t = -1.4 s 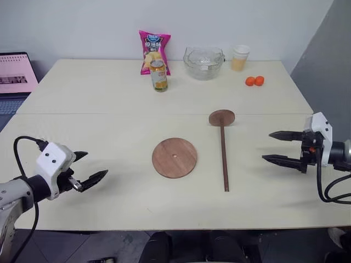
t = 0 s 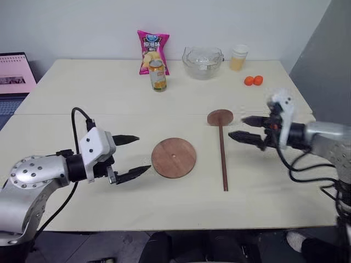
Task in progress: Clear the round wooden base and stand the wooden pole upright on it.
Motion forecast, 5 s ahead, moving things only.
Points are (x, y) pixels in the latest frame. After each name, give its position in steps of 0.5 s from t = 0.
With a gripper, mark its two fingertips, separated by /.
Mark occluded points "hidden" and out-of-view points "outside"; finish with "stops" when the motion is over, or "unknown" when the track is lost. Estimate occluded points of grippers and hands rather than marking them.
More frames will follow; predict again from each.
wooden pole with round disc top: (223, 142) (223, 142) (223, 142) (224, 143) (197, 97) (156, 76) (155, 93) (154, 106) (155, 108) (153, 110) (151, 112)
left gripper: (139, 138)/(151, 165) (150, 138)/(161, 164) (152, 139)/(163, 167) (159, 141)/(169, 169) (137, 142)/(151, 167) (123, 148)/(138, 173) (131, 155)/(143, 179) (129, 153)/(141, 177) (129, 151)/(142, 176) (131, 153)/(143, 177) (132, 153)/(144, 178)
right gripper: (241, 119)/(228, 134) (226, 125)/(215, 132) (224, 133)/(216, 140) (220, 132)/(216, 137) (193, 96)/(189, 100) (153, 89)/(149, 96) (155, 106)/(149, 110) (155, 116)/(149, 120) (157, 118)/(151, 123) (155, 120)/(150, 124) (154, 122)/(149, 126)

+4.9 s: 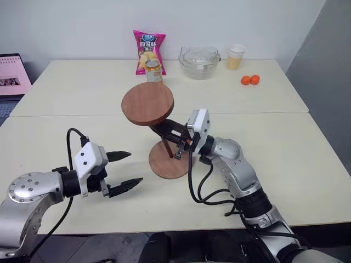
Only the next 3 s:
wooden pole with round disc top: (151, 111) (154, 110) (158, 112) (158, 112) (160, 113) (160, 112) (158, 110)
right gripper: (154, 121)/(149, 125) (156, 119)/(150, 124) (159, 121)/(154, 125) (159, 121)/(154, 125) (160, 121)/(155, 125) (164, 128)/(157, 137) (168, 134)/(156, 156)

